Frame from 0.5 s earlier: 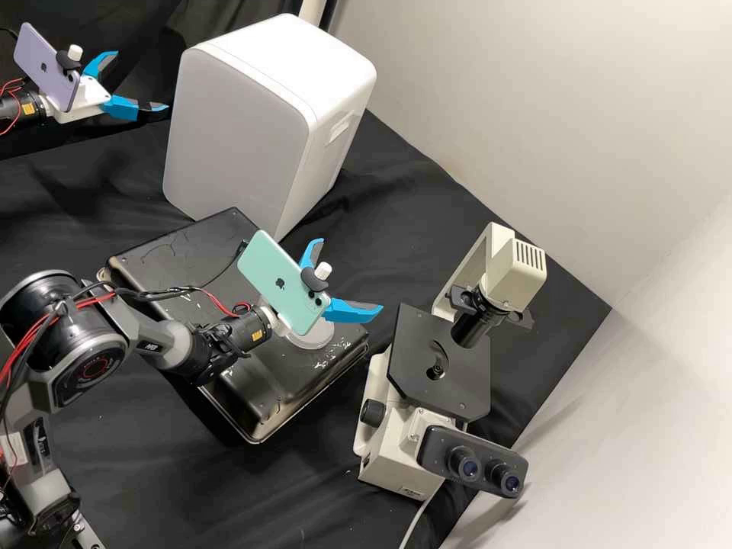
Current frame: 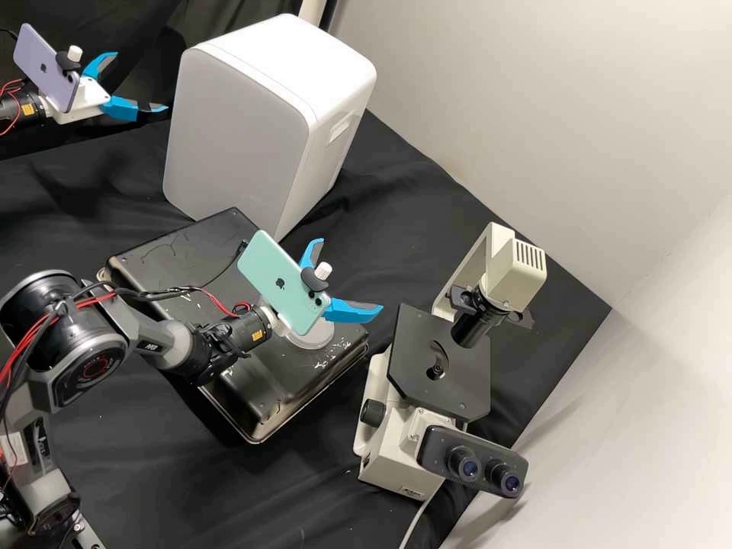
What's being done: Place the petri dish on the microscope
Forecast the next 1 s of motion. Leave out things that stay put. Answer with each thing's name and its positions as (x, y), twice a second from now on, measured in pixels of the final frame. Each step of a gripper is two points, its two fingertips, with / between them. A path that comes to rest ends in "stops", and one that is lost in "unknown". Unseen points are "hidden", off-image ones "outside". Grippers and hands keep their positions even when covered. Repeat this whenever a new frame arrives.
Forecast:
left gripper: (118, 53)/(168, 109) (103, 90)/(146, 150) (89, 107)/(128, 169)

